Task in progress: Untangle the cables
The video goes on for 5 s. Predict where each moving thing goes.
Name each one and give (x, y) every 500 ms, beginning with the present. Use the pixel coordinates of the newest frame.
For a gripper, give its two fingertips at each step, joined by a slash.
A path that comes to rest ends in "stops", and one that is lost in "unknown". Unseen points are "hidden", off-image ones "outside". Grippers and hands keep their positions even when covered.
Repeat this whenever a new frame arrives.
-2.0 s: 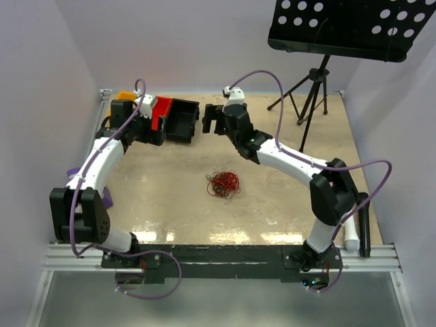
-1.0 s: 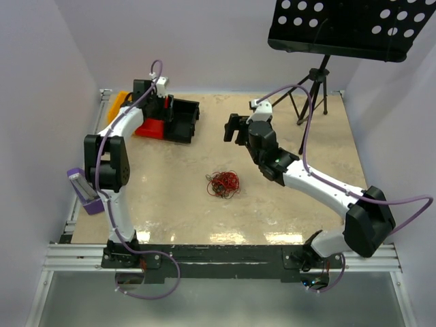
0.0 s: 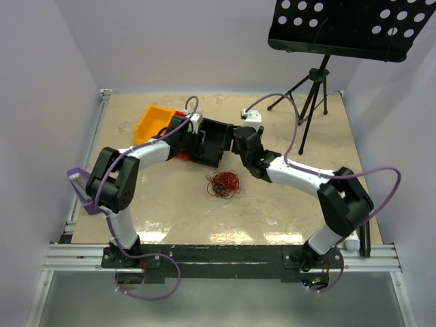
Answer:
yellow bin: (154, 127) (154, 127) (154, 127) (156, 131) (163, 141) (173, 151) (179, 165) (166, 168) (162, 169) (164, 168) (176, 169)
red bin: (180, 134) (180, 134) (180, 134) (183, 136) (193, 144) (204, 153) (211, 166) (199, 173) (193, 174) (196, 173) (210, 169)
black bin: (208, 142) (208, 142) (207, 142) (211, 143) (222, 146) (234, 154) (243, 166) (230, 177) (224, 179) (228, 176) (243, 168)
red cable: (225, 184) (225, 184) (225, 184) (225, 184) (225, 184) (225, 189) (227, 201) (226, 213) (224, 217) stops
red cable: (225, 183) (225, 183) (225, 183) (225, 183) (225, 183) (225, 188) (227, 201) (226, 213) (223, 217) stops
black cable: (221, 186) (221, 186) (221, 186) (221, 186) (221, 186) (221, 191) (223, 203) (222, 215) (219, 219) stops
brown cable: (222, 185) (222, 185) (222, 185) (222, 185) (222, 185) (222, 190) (224, 203) (223, 215) (221, 219) stops
robot's left gripper: (189, 148)/(202, 151) (188, 126)/(207, 132) (150, 118)/(171, 124) (156, 134)/(170, 138) (171, 150)/(184, 154) (186, 158)/(199, 165) (191, 169)/(205, 180) (189, 145)/(205, 161) (182, 165)/(197, 180) (174, 155)/(190, 170) (163, 158)/(180, 172)
robot's right gripper: (228, 138)/(246, 138) (224, 144)/(241, 144) (221, 140)/(239, 141) (215, 135)/(232, 136) (228, 143)/(233, 143) (246, 151)/(249, 151) (249, 158)/(258, 160) (234, 170)/(248, 172) (237, 167)/(248, 169) (243, 159)/(250, 160) (254, 146)/(265, 149)

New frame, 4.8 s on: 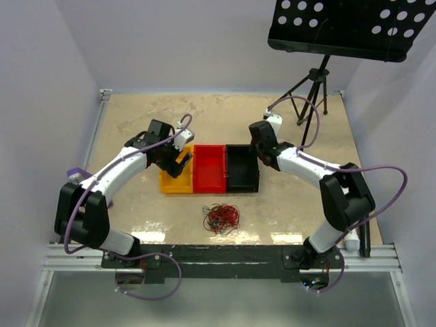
red cable: (224, 217) (224, 217) (224, 217) (224, 217) (225, 218) (223, 217) (221, 215) (221, 210) (222, 201) (210, 194) (202, 194)
red cable: (223, 217) (223, 217) (223, 217) (223, 217) (224, 218) (222, 217) (219, 215) (218, 210) (215, 200) (186, 179) (150, 154)
black cable: (219, 219) (219, 219) (219, 219) (219, 219) (221, 220) (218, 219) (215, 219) (215, 213) (212, 204) (188, 188) (160, 172)
brown cable: (221, 219) (221, 219) (221, 219) (221, 219) (222, 220) (219, 219) (216, 219) (215, 213) (214, 204) (190, 189) (164, 178)
robot's left gripper: (163, 158)/(180, 172) (170, 148)/(186, 162) (200, 184)/(205, 206) (208, 204)/(209, 220) (211, 214)/(212, 217) (211, 212)/(211, 212) (207, 208)/(207, 208) (204, 205)/(204, 205) (193, 187)/(193, 188) (170, 160)/(170, 160) (87, 106)/(87, 106)
robot's right gripper: (254, 146)/(261, 148) (254, 143)/(271, 147) (241, 193)/(255, 195) (240, 196)/(252, 198) (239, 197)/(250, 199) (234, 204)/(245, 205) (228, 211)/(237, 211) (232, 211)/(232, 211) (241, 202)/(241, 202) (232, 202)/(232, 202) (244, 213)/(244, 213)

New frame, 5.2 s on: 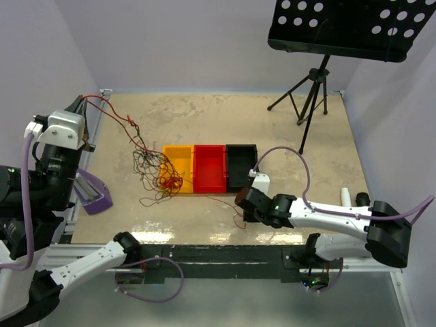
red cable: (202, 195) (220, 188) (230, 173) (235, 169) (238, 170) (231, 169) (231, 155) (223, 159) (214, 184) (221, 168) (222, 144)
red cable: (138, 145) (171, 172) (171, 173) (173, 174) (200, 213) (197, 222) (197, 223) stops
black cable: (151, 167) (170, 179) (173, 184) (175, 186) (198, 220) (199, 225) stops
brown cable: (156, 176) (172, 181) (175, 186) (180, 190) (201, 222) (201, 225) stops
robot's left gripper: (83, 95)/(83, 95) (157, 157)/(157, 158) (149, 138)/(149, 138) (115, 116)/(115, 116) (176, 175)/(180, 186) (184, 160)/(193, 190) (214, 184)/(214, 213) (222, 198)/(220, 215) (218, 184)/(218, 184) (209, 157)/(209, 157) (206, 145)/(206, 145)
robot's right gripper: (246, 213)/(246, 213) (240, 185)/(240, 185) (241, 163)/(241, 163) (252, 155)/(252, 155) (251, 155)/(251, 155) (238, 153)/(238, 153) (239, 137)/(239, 137) (238, 125)/(238, 125) (220, 166)/(222, 165) (218, 193)/(227, 187) (217, 181)/(224, 178)

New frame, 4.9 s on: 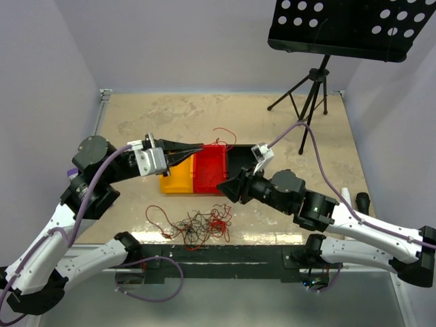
red cable: (220, 143) (238, 150) (242, 145) (245, 146) (242, 156) (241, 164) stops
robot's left gripper: (205, 144)/(205, 144) (227, 135)/(227, 135) (240, 129)/(240, 129) (240, 130)/(240, 130) (240, 145)/(240, 145) (242, 160)/(242, 160) (239, 153)/(248, 173) (202, 127)/(217, 145) (183, 136)/(198, 153) (179, 134)/(195, 151) (179, 133)/(195, 151)
robot's right gripper: (217, 185)/(222, 183) (239, 172)/(251, 169) (246, 176)/(260, 174) (251, 173)/(264, 172) (255, 168)/(266, 168) (255, 167)/(267, 171) (252, 171)/(264, 176) (251, 148)/(269, 156) (239, 145)/(252, 148) (244, 139)/(256, 142) (251, 144)/(256, 145)

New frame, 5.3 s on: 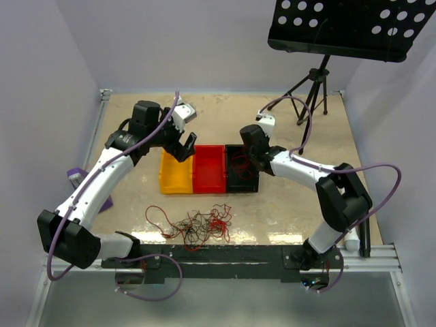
robot's left gripper: (179, 134)/(195, 151) (178, 131)/(195, 149) (178, 133)/(194, 151) (175, 137)/(191, 155) (175, 146)/(189, 165) (175, 147)/(189, 167) (181, 154)/(192, 174) (194, 163)/(198, 185) (197, 179)/(199, 200) (182, 168)/(191, 189) (187, 178)/(196, 194)
robot's right gripper: (253, 145)/(253, 145) (242, 160)/(242, 160) (239, 169)/(239, 169) (227, 153)/(243, 155) (218, 219)/(229, 214) (222, 235)/(229, 233) (216, 222)/(216, 222) (207, 222)/(207, 222) (202, 222)/(202, 222) (204, 221)/(204, 221) (207, 217)/(207, 217)

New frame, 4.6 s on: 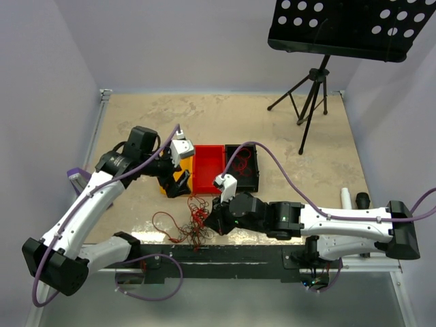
red cable: (188, 221) (189, 217) (191, 214) (191, 209) (193, 202) (194, 196) (190, 198) (190, 198) (180, 148) (162, 99) (152, 97)
black cable: (196, 228) (197, 225) (198, 222) (197, 217) (197, 211) (197, 205) (196, 206) (198, 206) (194, 213) (193, 217) (193, 218)
brown cable: (194, 228) (195, 226) (195, 224) (194, 221) (191, 217) (189, 214) (188, 215) (189, 215) (185, 220) stops
robot's left gripper: (181, 170)/(190, 191) (189, 179)/(197, 194) (194, 184)/(199, 192) (200, 184)/(201, 186) (201, 169)/(201, 169) (193, 160)/(193, 160) (189, 165)/(189, 166) (190, 168)/(190, 168) (172, 121)/(172, 121) (122, 65)/(122, 65) (108, 54)/(108, 54)
robot's right gripper: (205, 222)/(205, 222) (209, 215)/(209, 215) (209, 206)/(209, 206) (205, 203)/(205, 203) (200, 207)/(209, 204) (206, 212)/(224, 206) (188, 190)/(205, 183) (193, 180)/(203, 177) (201, 200)/(209, 198) (207, 214)/(213, 211) (202, 197)/(219, 191)

